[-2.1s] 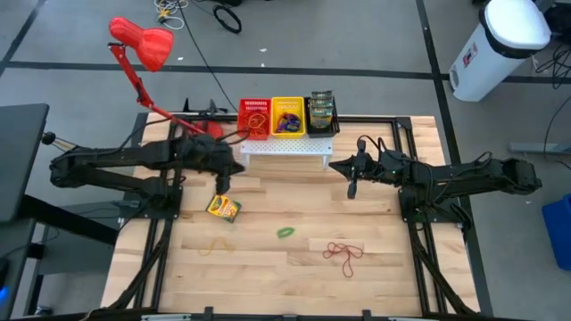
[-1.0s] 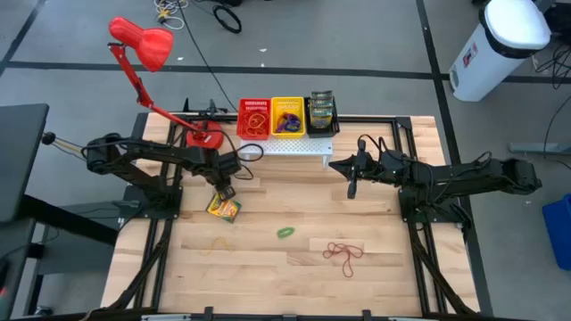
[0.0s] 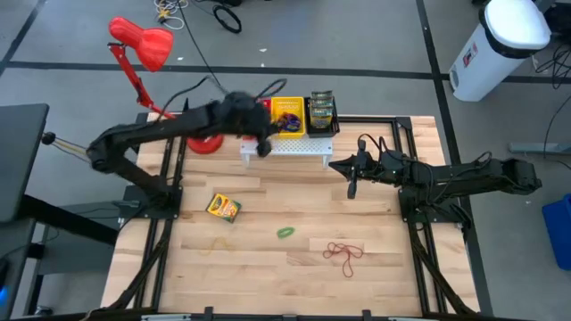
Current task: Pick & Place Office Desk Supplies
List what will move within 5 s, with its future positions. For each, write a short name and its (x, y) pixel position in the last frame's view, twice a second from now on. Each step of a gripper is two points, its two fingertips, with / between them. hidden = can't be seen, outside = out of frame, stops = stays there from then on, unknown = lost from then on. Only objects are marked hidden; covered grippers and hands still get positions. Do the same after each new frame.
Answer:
red rubber band: (344, 251) (344, 251) (344, 251) (344, 251) (344, 251) (344, 251) (344, 251) (342, 251) (339, 232) (309, 190) (302, 189)
robot's left gripper: (279, 129)/(279, 130) (289, 108)/(289, 110) (281, 109)/(284, 117) (278, 160)/(278, 162) (258, 175)/(258, 175) (255, 174)/(255, 174) (255, 174)/(255, 175) (255, 174)/(255, 175) (255, 173)/(255, 174) (273, 185)/(273, 188) (295, 184)/(297, 197)
robot's right gripper: (329, 164)/(329, 163) (329, 164)/(329, 163) (329, 165)/(329, 164) (329, 165)/(329, 164) (326, 176)/(326, 175) (340, 211)/(340, 210) (342, 247)/(342, 241) (341, 243)/(341, 242) (335, 217)/(335, 217) (307, 182)/(307, 182) (300, 183)/(300, 183)

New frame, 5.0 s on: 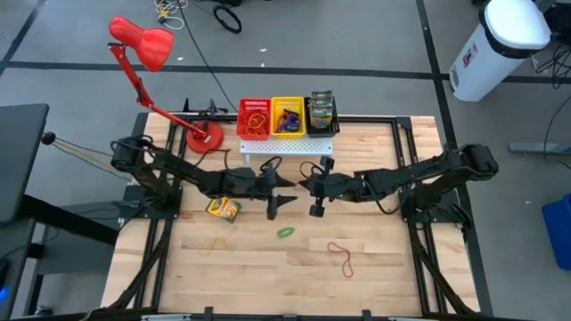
red rubber band: (302, 189) (287, 177) (273, 165) (262, 136) (256, 114) (257, 120) stops
robot's left gripper: (295, 184)/(297, 197) (297, 186)/(297, 187) (284, 171)/(284, 171) (255, 112)/(255, 112) (256, 97)/(256, 97) (258, 100)/(260, 103) (249, 102)/(254, 110) (258, 113)/(261, 119) (260, 170)/(260, 170) (252, 191)/(252, 191) (253, 189)/(253, 190)
robot's right gripper: (300, 183)/(300, 183) (298, 184)/(298, 184) (298, 185)/(301, 176) (298, 185)/(298, 184) (298, 186)/(298, 185) (298, 186)/(299, 186) (299, 187)/(299, 186) (294, 190)/(294, 189) (293, 190)/(293, 189) (296, 206)/(296, 203) (294, 234)/(292, 223)

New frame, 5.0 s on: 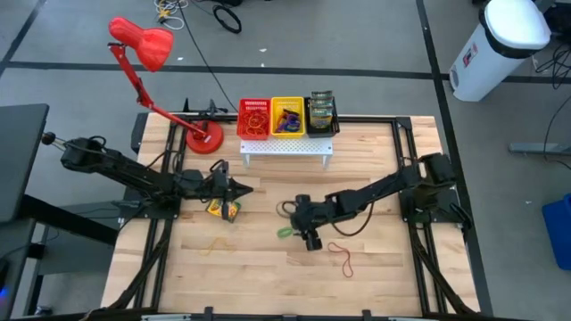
green hair tie: (285, 232) (287, 234) (285, 234) (278, 181) hidden (284, 123) stops
robot's left gripper: (253, 189)/(253, 190) (253, 189)/(253, 189) (253, 188)/(253, 189) (253, 188)/(253, 189) (253, 189)/(253, 190) (254, 189)/(254, 189) (254, 190)/(254, 191) (254, 183)/(254, 183) (256, 205)/(256, 206) (229, 239)/(230, 243) (215, 232)/(219, 243)
robot's right gripper: (294, 234)/(292, 223) (290, 237)/(288, 225) (288, 233)/(287, 230) (285, 186)/(285, 185) (293, 124)/(293, 123) (292, 123)/(295, 116) (299, 135)/(299, 134) (301, 177)/(301, 176) (304, 183)/(305, 182) stops

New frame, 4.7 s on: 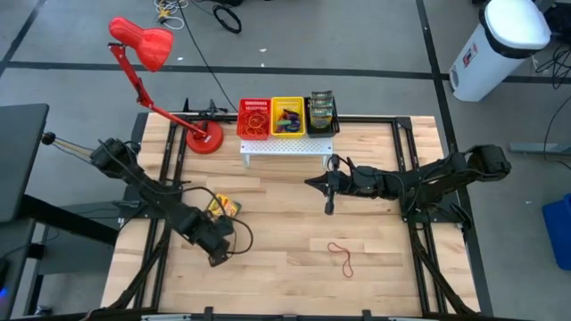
yellow rubber band: (217, 246) (217, 246) hidden hidden hidden (256, 113) stops
robot's left gripper: (221, 239)/(224, 247) (217, 233)/(219, 243) (216, 240)/(217, 244) (233, 227)/(233, 227) (255, 144)/(255, 145) (254, 109)/(254, 109) (250, 103)/(255, 111) (235, 152)/(238, 159) (216, 193)/(218, 195) (210, 198)/(218, 202) (220, 207)/(223, 209)

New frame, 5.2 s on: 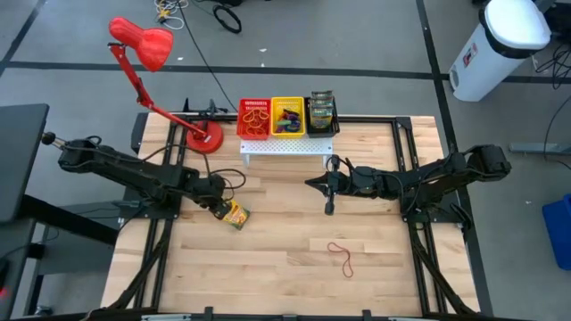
yellow crayon box: (233, 213) (234, 214) (235, 215) (236, 216) (241, 221) (243, 224) (243, 224) (243, 224) (244, 224) (250, 226) (258, 226)
robot's left gripper: (223, 207)/(223, 208) (237, 199)/(238, 199) (229, 203)/(234, 209) (225, 206)/(229, 210) (233, 213)/(233, 213) (241, 216)/(242, 217) (223, 211)/(225, 215) (227, 212)/(230, 215) (229, 215)/(231, 219) (233, 219)/(233, 219) (246, 213)/(246, 213)

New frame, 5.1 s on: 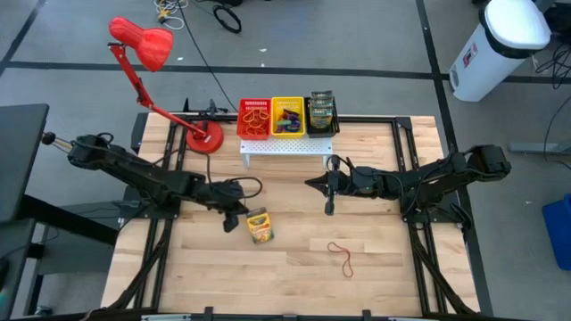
yellow crayon box: (260, 226) (262, 226) (263, 224) (263, 223) (263, 224) (263, 225) (269, 218) (314, 138) (327, 117) stops
robot's left gripper: (248, 212)/(248, 212) (253, 213)/(253, 213) (256, 215)/(256, 215) (256, 215)/(256, 215) (257, 211)/(257, 213) (253, 202)/(252, 212) (246, 192)/(246, 203) stops
robot's right gripper: (305, 183)/(305, 182) (298, 199)/(298, 197) (281, 222)/(281, 206) (266, 231)/(266, 214) (265, 230)/(265, 220) (265, 228)/(265, 220) (268, 225)/(268, 218) (315, 148)/(315, 140) (330, 120)/(330, 113) (327, 123)/(327, 116) (327, 124)/(327, 112)

